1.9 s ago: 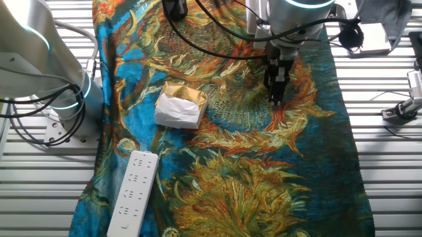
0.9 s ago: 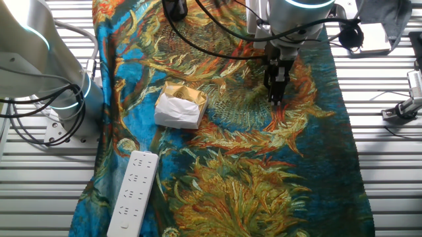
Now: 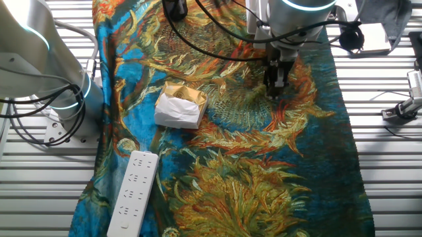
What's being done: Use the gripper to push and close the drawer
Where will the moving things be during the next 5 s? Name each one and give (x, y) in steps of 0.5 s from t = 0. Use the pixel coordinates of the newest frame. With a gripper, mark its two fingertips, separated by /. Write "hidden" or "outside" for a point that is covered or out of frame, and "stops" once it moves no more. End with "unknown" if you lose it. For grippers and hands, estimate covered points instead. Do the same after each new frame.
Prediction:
gripper: (268, 77)/(270, 97) (268, 84)/(269, 91) (269, 87)/(269, 87) (269, 87)/(269, 87) (268, 87)/(268, 87) (268, 89)/(268, 89) (276, 101)/(276, 101) (300, 108)/(300, 108) (312, 102)/(312, 102) (309, 87)/(309, 87) (311, 72)/(311, 72)

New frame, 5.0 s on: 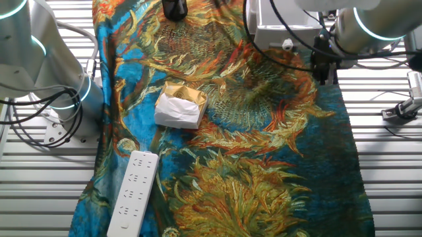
white plastic drawer: (286, 21) (286, 21) (286, 21) (286, 21) (286, 21) (286, 21) (286, 21) (286, 19) (287, 17) (285, 12) (283, 8)
gripper: (311, 72)/(311, 72) (311, 58)/(311, 58) (308, 49)/(308, 49) (308, 48)/(308, 48) (307, 48)/(307, 48) (307, 49)/(307, 49) (307, 48)/(307, 48) (307, 46)/(308, 48) (307, 33)/(310, 46) (308, 23)/(310, 37) (307, 17)/(309, 31)

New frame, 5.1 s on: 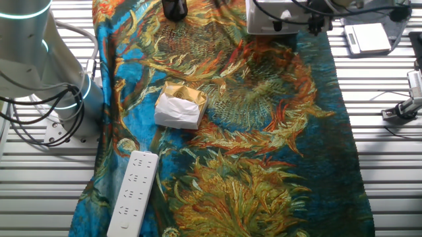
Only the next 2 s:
gripper: (307, 15)/(308, 28) (306, 9)/(307, 23) (305, 6)/(305, 19) (306, 6)/(307, 20) (310, 21)/(310, 22)

